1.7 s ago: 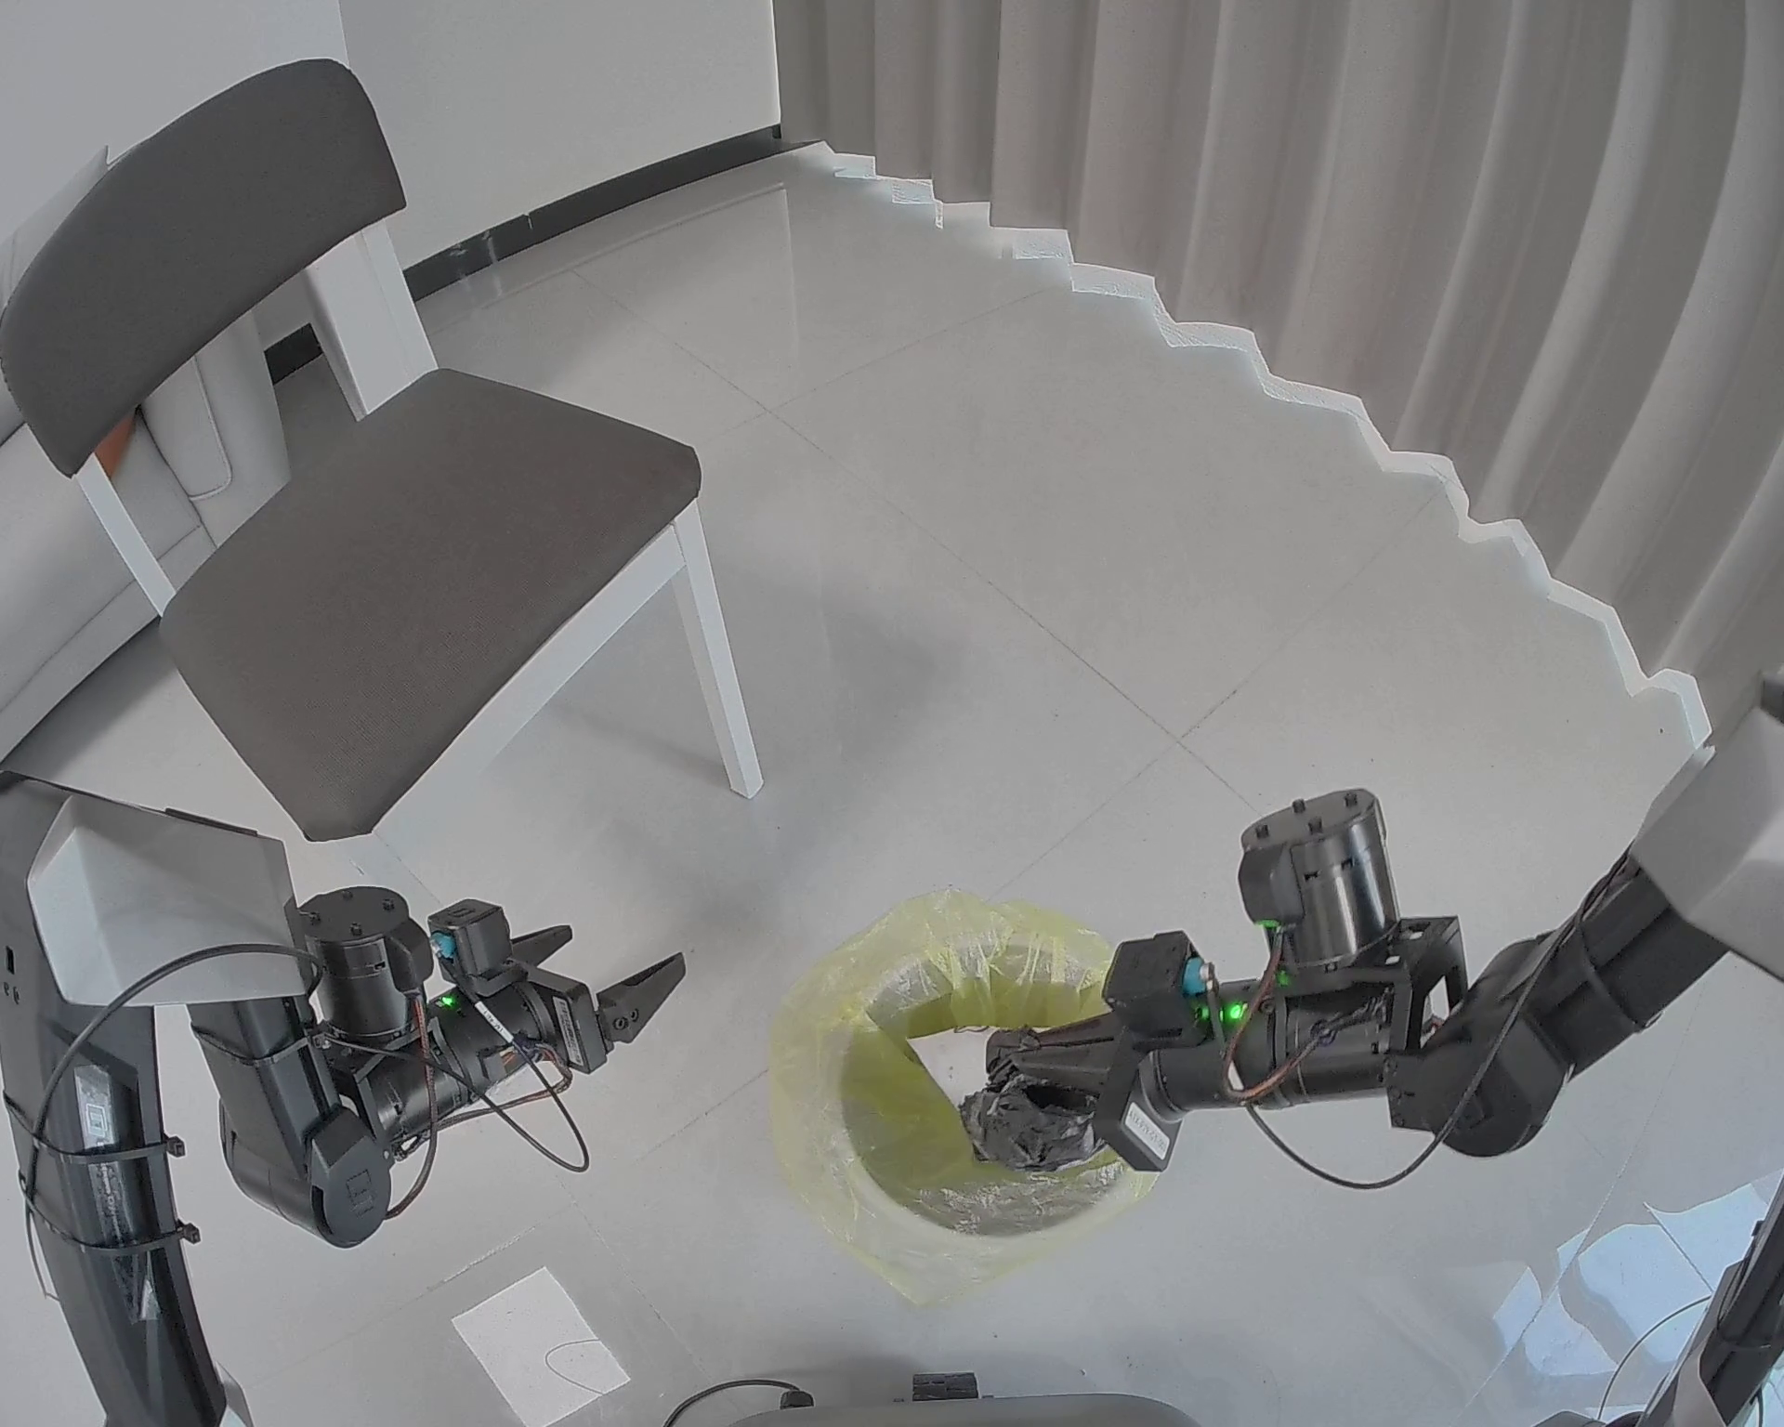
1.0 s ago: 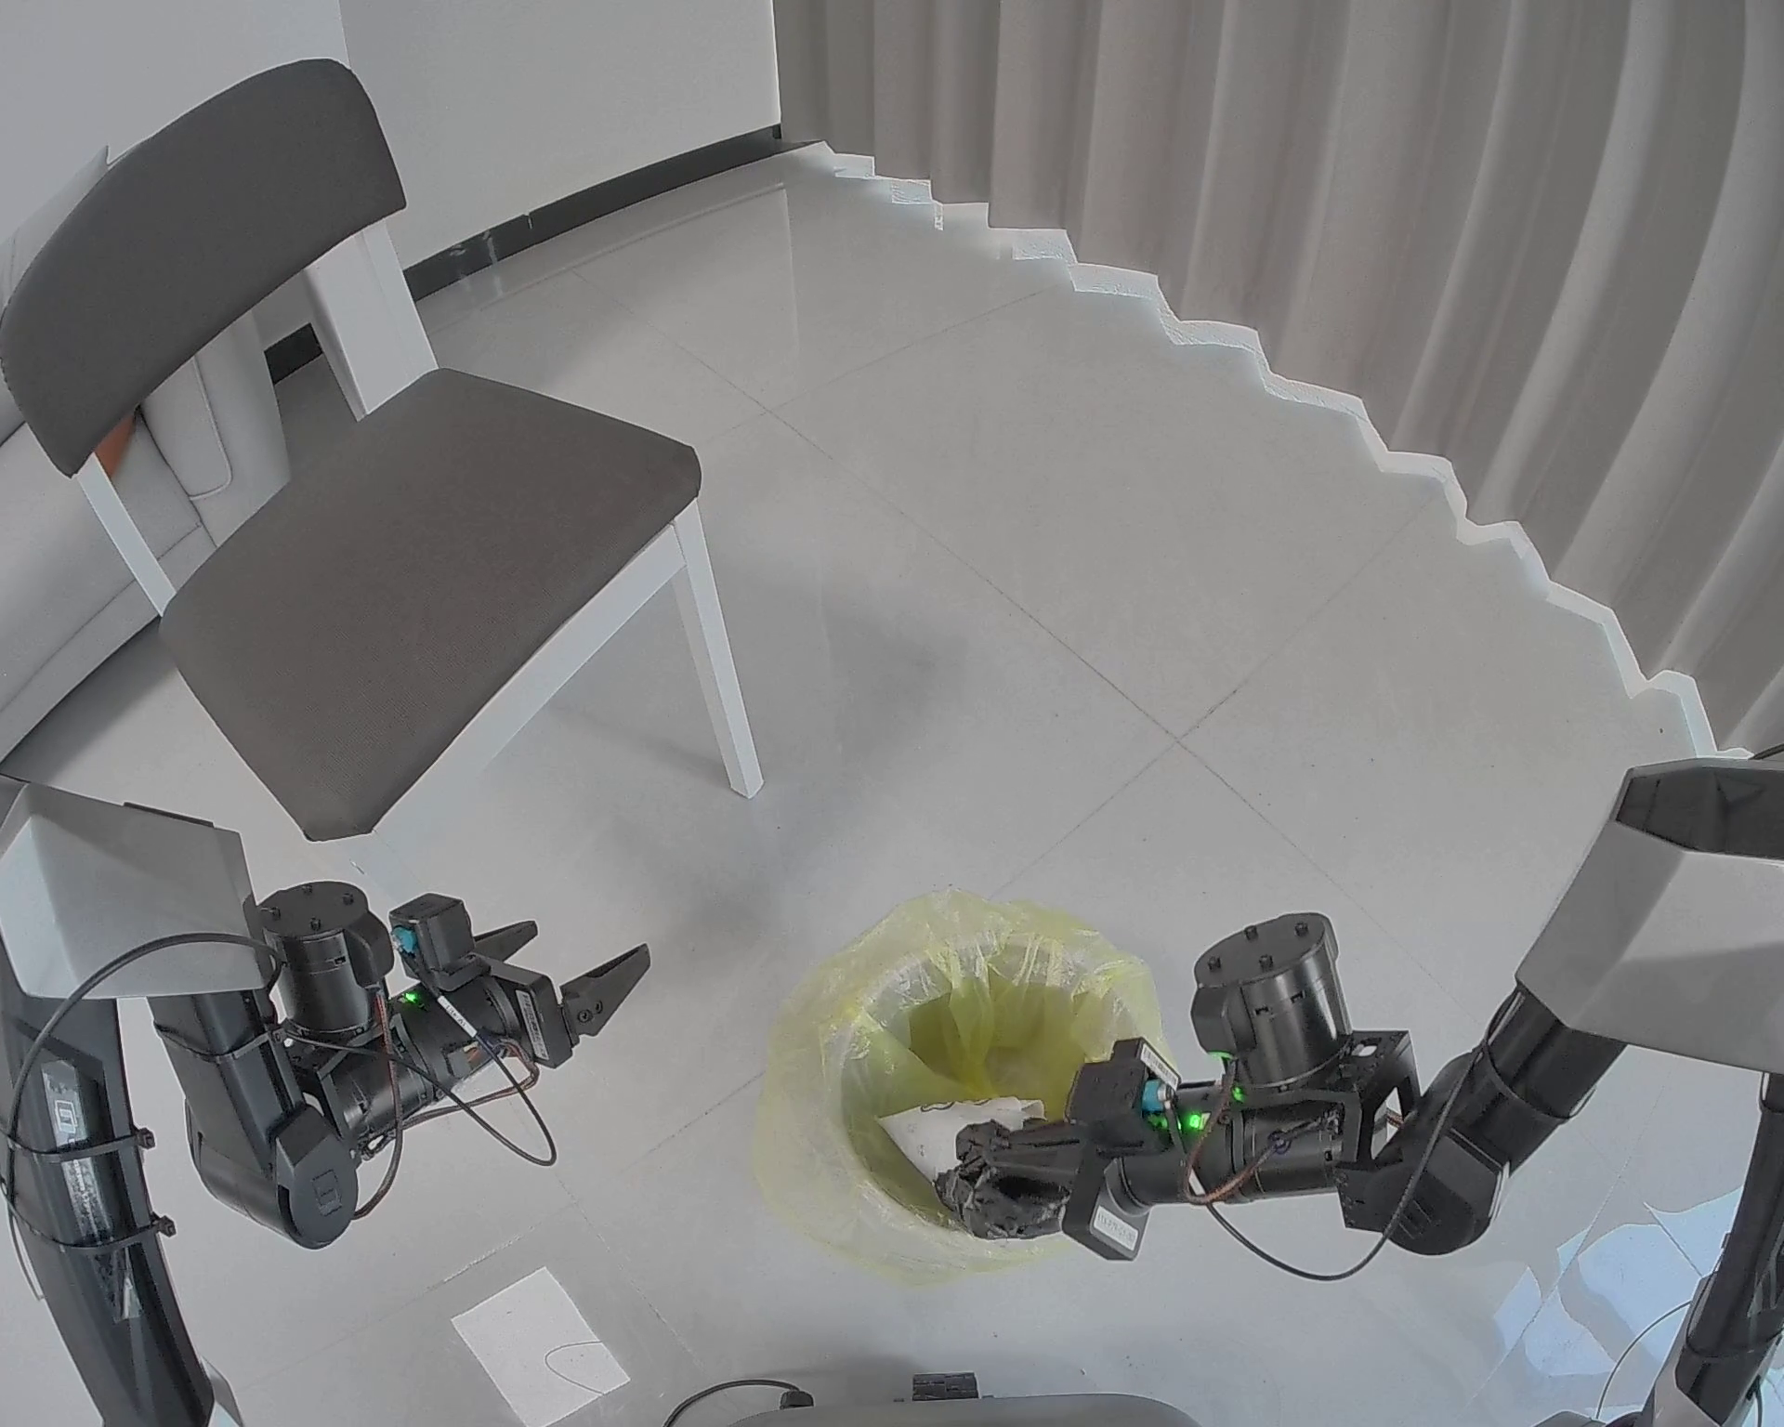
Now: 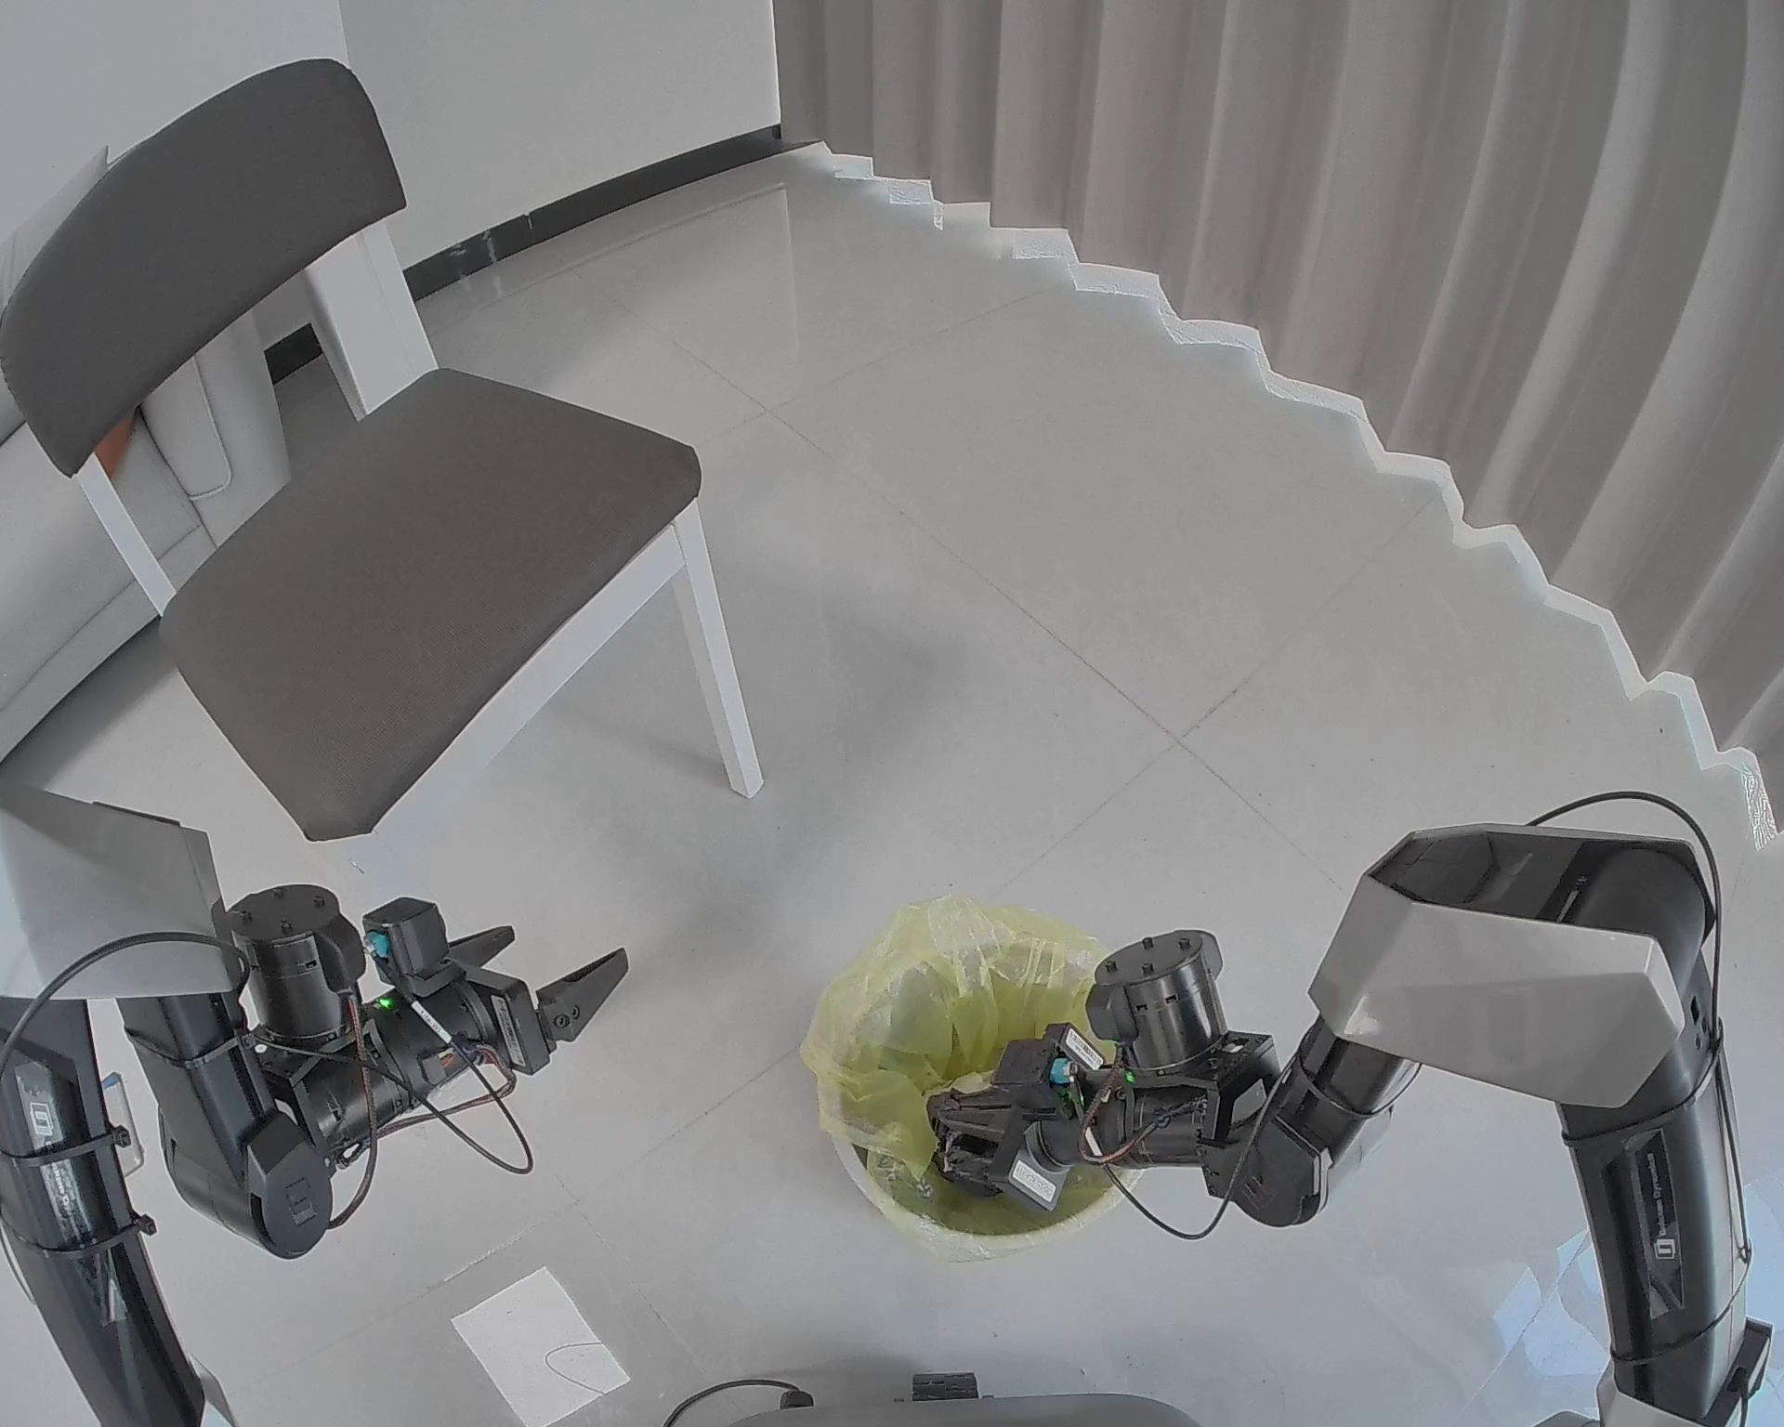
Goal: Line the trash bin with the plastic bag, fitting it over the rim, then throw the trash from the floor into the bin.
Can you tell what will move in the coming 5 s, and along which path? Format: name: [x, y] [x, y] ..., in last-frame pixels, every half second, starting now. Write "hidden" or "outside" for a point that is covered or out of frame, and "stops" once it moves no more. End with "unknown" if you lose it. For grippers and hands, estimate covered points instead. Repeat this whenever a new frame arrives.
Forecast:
crumpled black plastic: [978, 1145] [953, 1148] [928, 1151] [973, 1108] [1001, 1127] [1007, 1139] [994, 1145] [992, 1162] stops
white paper wrapper: [970, 1112] [957, 1111] [945, 1109] [946, 1072] [956, 1089] [975, 1099] [979, 1108] [982, 1123] stops
robot's left gripper: [542, 967] [548, 968] [544, 969] [543, 965] [543, 965] [543, 966] [535, 960] [532, 959] [598, 957] [720, 1058] [794, 1170]
robot's right gripper: [972, 1112] [950, 1104] [903, 1103] [1019, 1037] [997, 1068] [1067, 1088] [987, 1107] [1002, 1110] [1006, 1081] [1163, 968] [1304, 935]

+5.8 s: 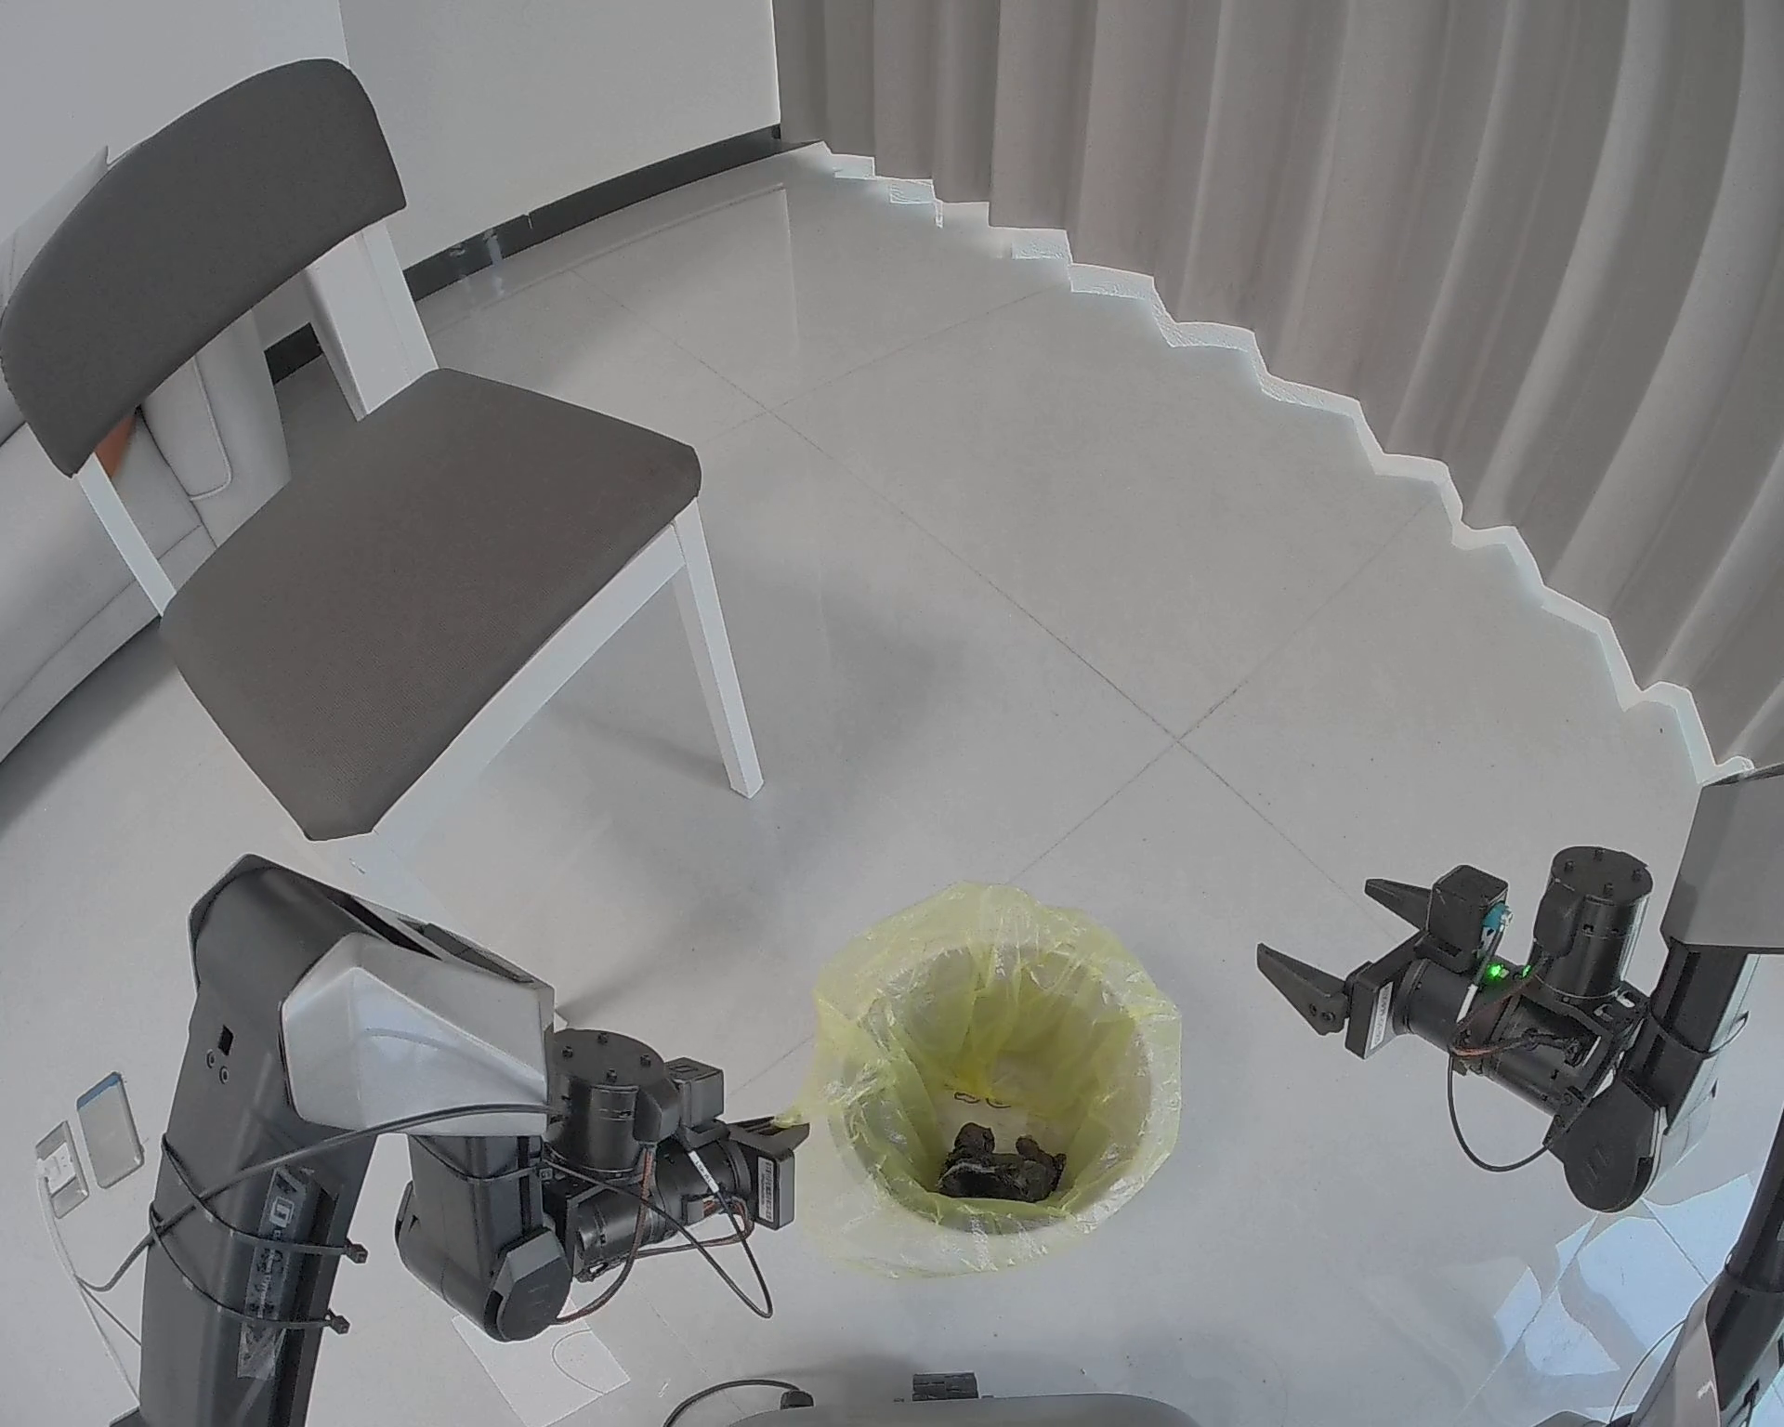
yellow plastic bag: [990, 1081] [998, 1076] [1007, 1062] [1015, 1052] [1010, 1058] stops
white round trash bin: [992, 1095] [1006, 1084] [1019, 1070] stops
robot's left gripper: [783, 1138] [825, 1109] [852, 1062] [834, 1059] [788, 1064] [737, 1075] [679, 1069] [659, 1064] [658, 1069] [663, 1031] [741, 1039]
robot's right gripper: [1343, 931] [1337, 917] [1330, 913] [1339, 882] [1301, 804] [1220, 805] [1118, 848] [1100, 874] [1108, 868] [1095, 895] [1099, 900]

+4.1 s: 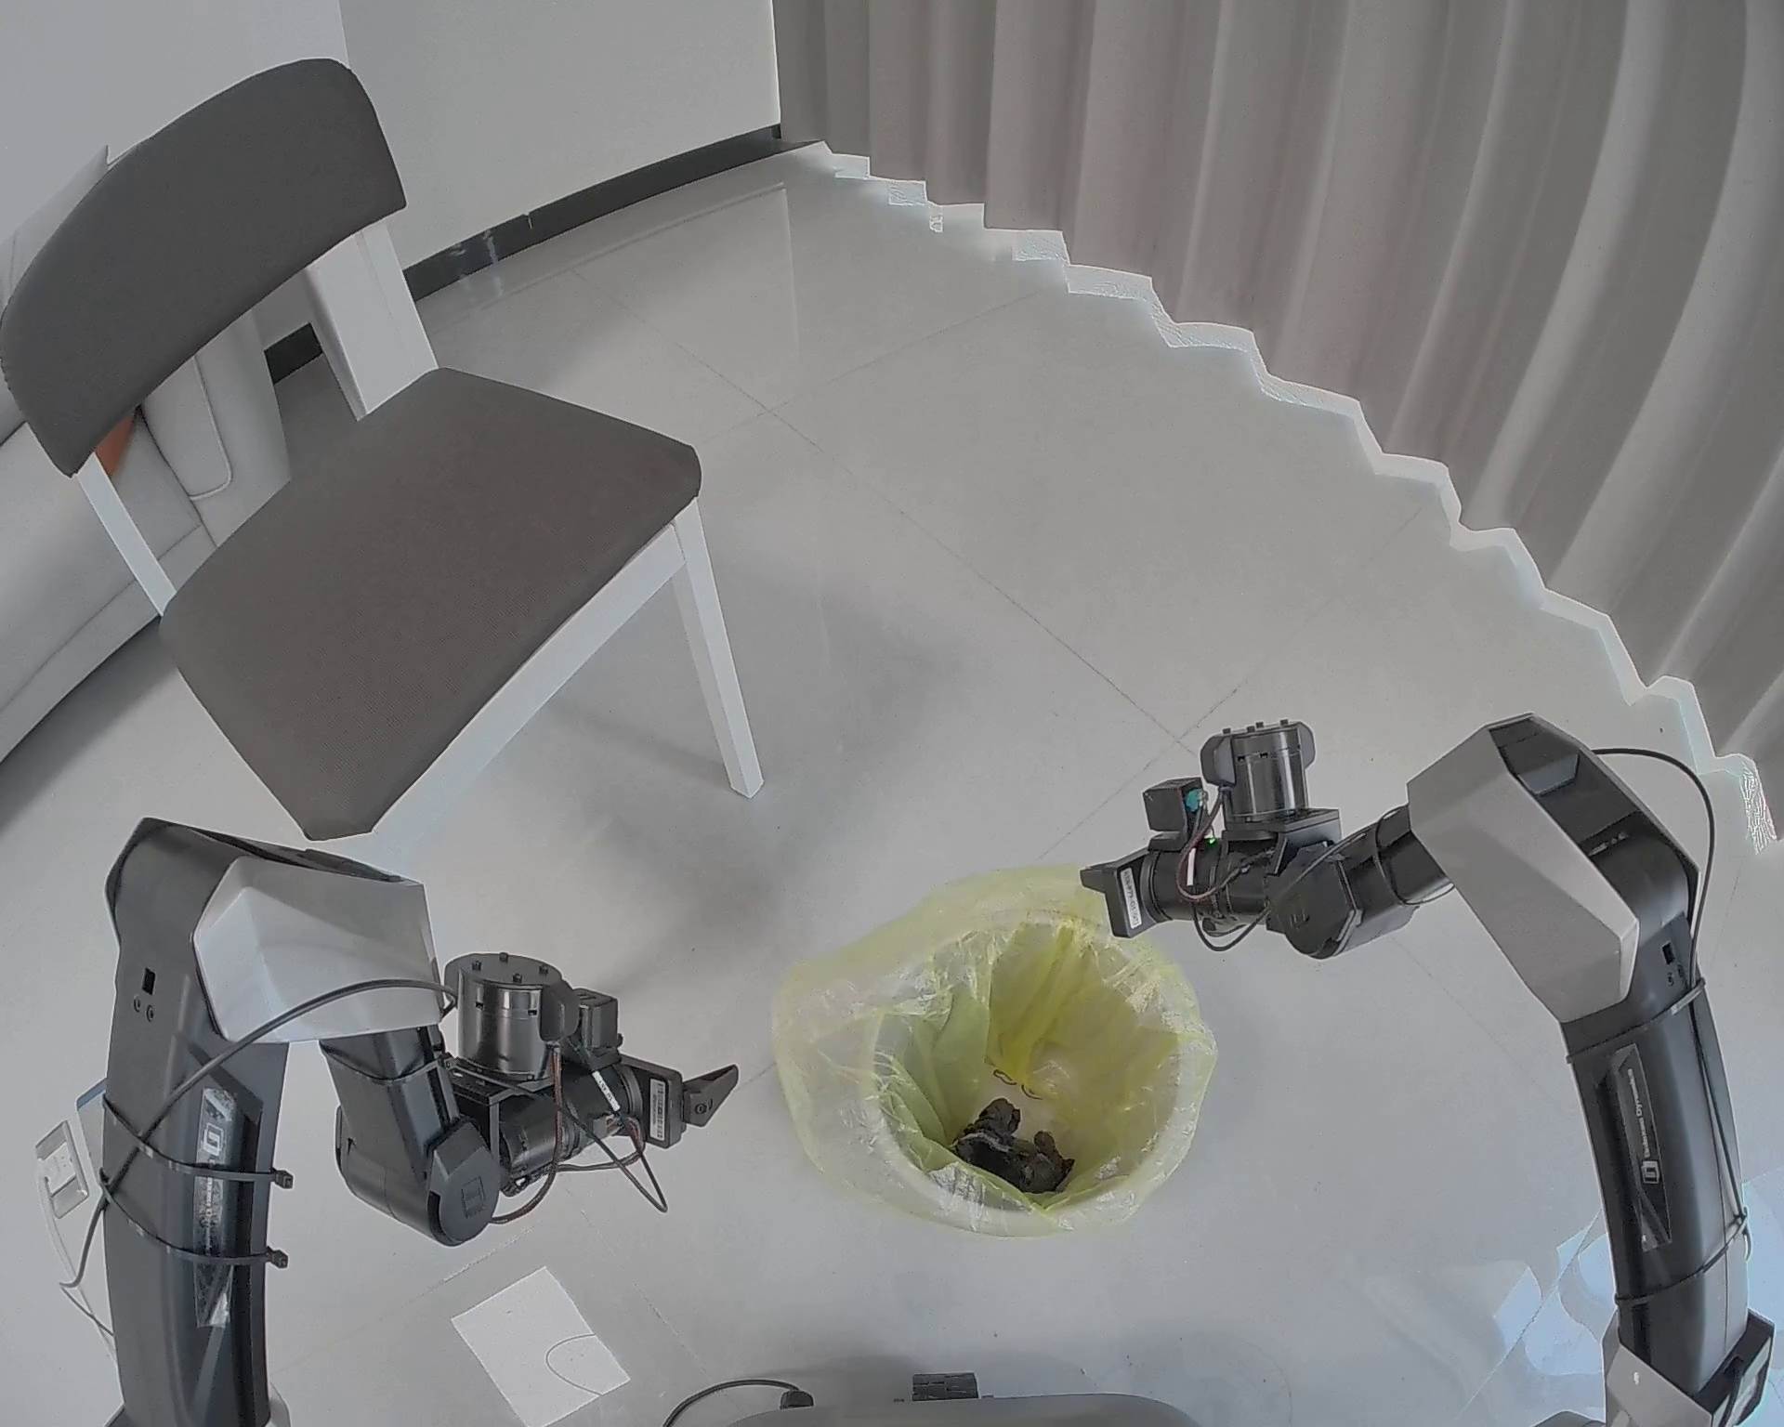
yellow plastic bag: [1001, 1054] [1002, 1058] [1003, 1062] [1004, 1067] [1007, 1074] [1012, 1079] [1028, 1079] stops
robot's left gripper: [661, 1069] [672, 1026] [765, 1045] [808, 1035] [804, 1063] [847, 1037] [833, 1051] [734, 1054] [701, 1011] [673, 938] [529, 864]
robot's right gripper: [1105, 874] [1094, 896] [1100, 900] [1106, 899] [1116, 893] [1126, 892] [1139, 890] [1147, 887] [1159, 888] [1251, 816] [1413, 751]

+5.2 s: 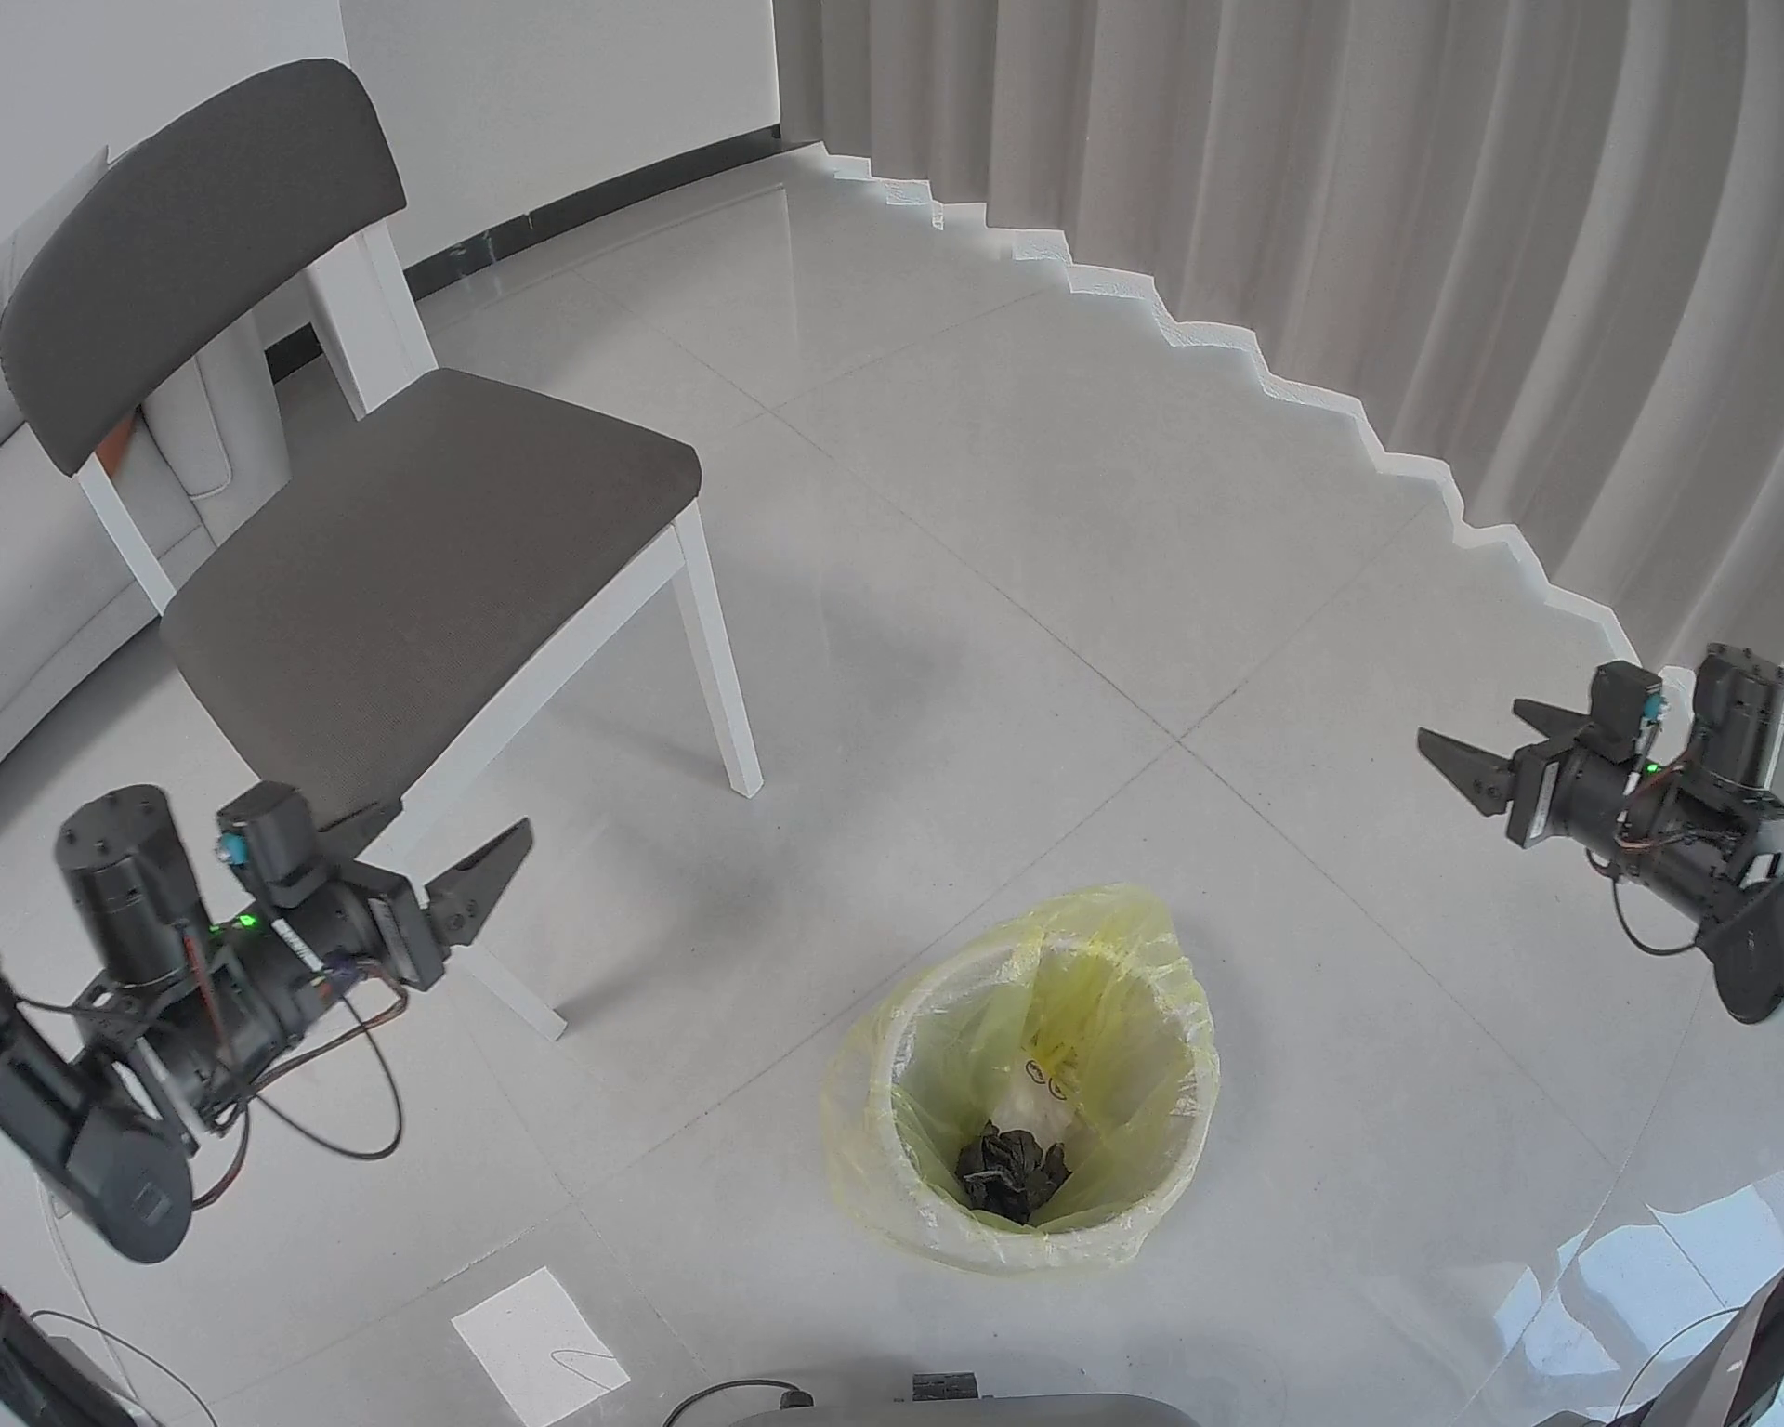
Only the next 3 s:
robot's left gripper: [434, 847] [218, 938] [130, 1190] [143, 1265] stops
robot's right gripper: [1498, 734] [1730, 726] outside [1769, 1172] [1754, 1189] [1746, 1196] [1774, 1168]

